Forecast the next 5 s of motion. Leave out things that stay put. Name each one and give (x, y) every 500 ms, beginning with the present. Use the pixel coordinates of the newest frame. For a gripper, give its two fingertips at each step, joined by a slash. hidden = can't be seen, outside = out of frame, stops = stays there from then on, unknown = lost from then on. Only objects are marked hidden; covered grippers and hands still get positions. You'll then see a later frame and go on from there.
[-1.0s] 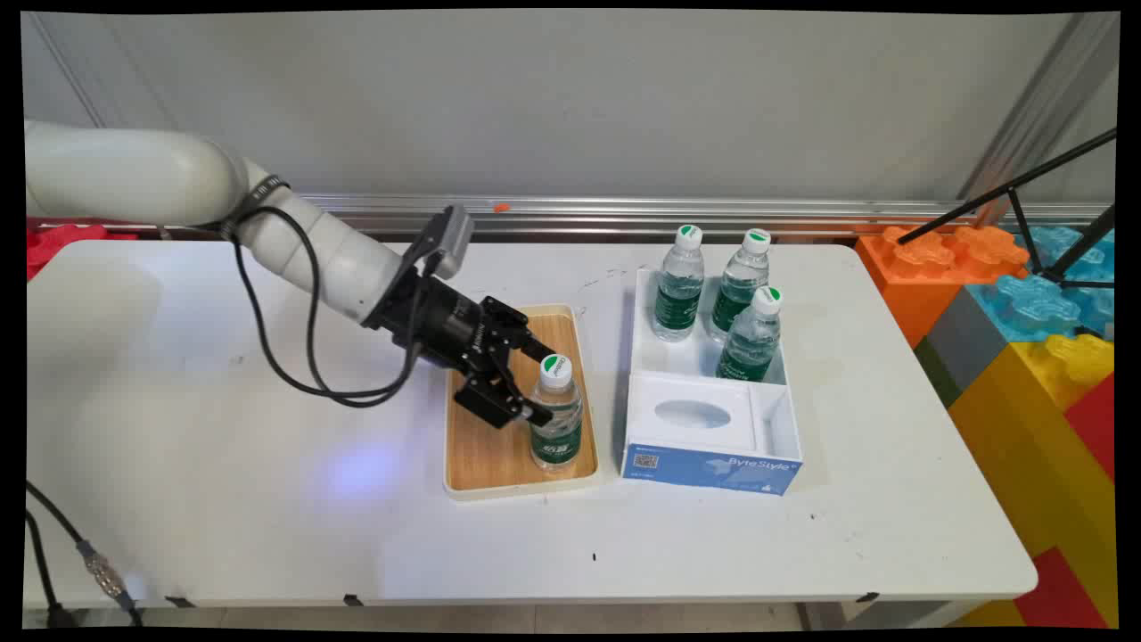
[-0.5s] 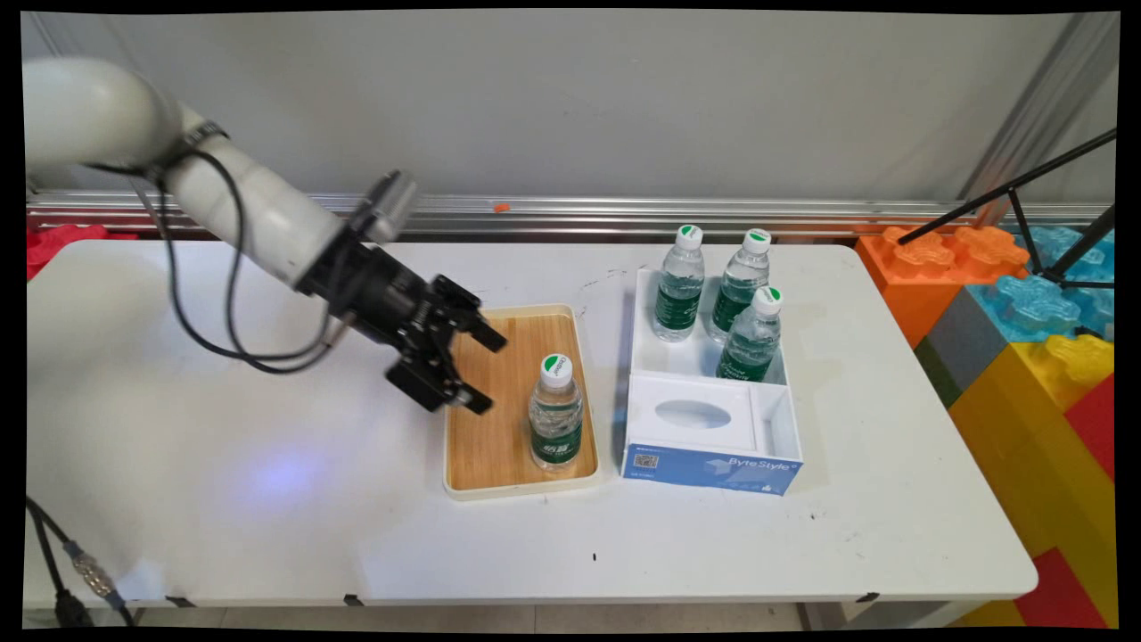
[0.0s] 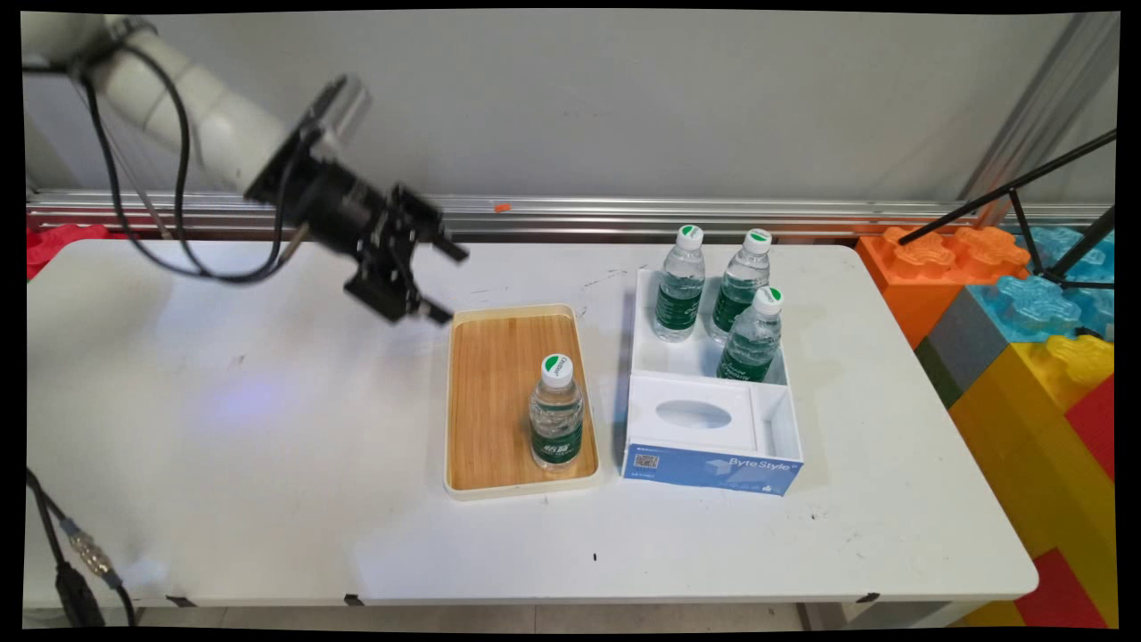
clear water bottle with green label: (678, 287) (678, 287) (678, 287) (678, 287) (678, 287) (678, 287) (678, 287) (677, 287) (676, 284) (652, 265) (619, 239)
black two-finger gripper: (446, 319)/(463, 257) (501, 224)/(514, 160) (544, 250)/(551, 199) (584, 265)/(591, 217) (625, 276)/(631, 231) (665, 287)/(670, 244) (684, 291)/(689, 247) (690, 296)/(693, 253) (693, 289)/(691, 256) (670, 267)/(667, 237) (637, 240)/(636, 209)

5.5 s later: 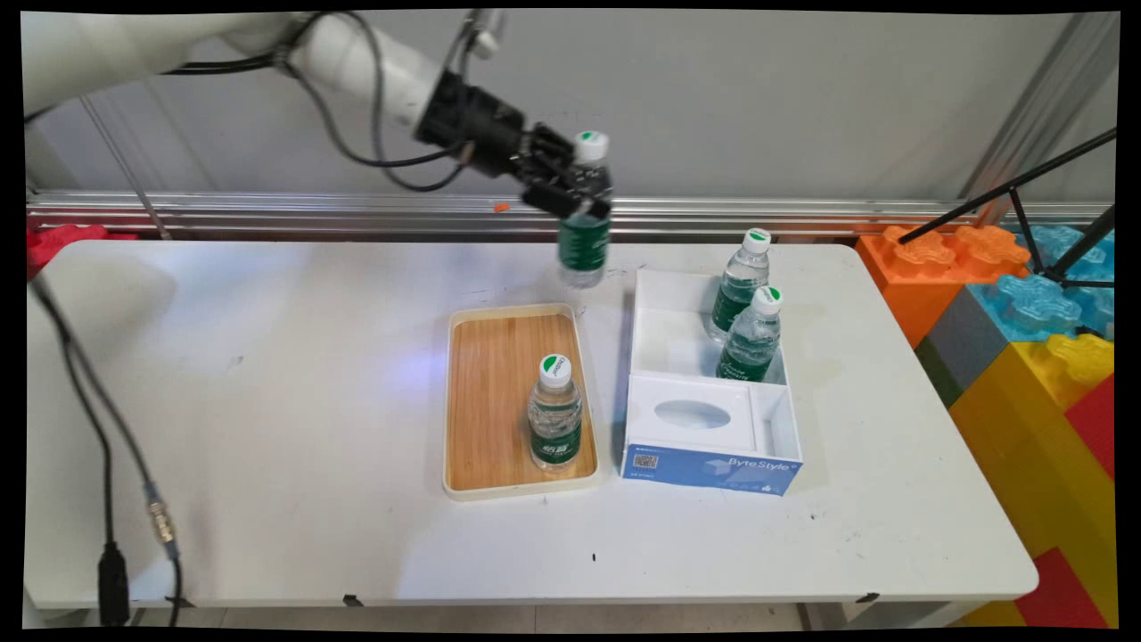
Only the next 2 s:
clear water bottle with green label: (585, 212) (527, 243) (513, 283) (528, 314) (546, 325)
black two-finger gripper: (603, 210)/(603, 180) (546, 243)/(544, 211) (533, 283)/(531, 249) (546, 316)/(544, 280) (563, 325)/(562, 280)

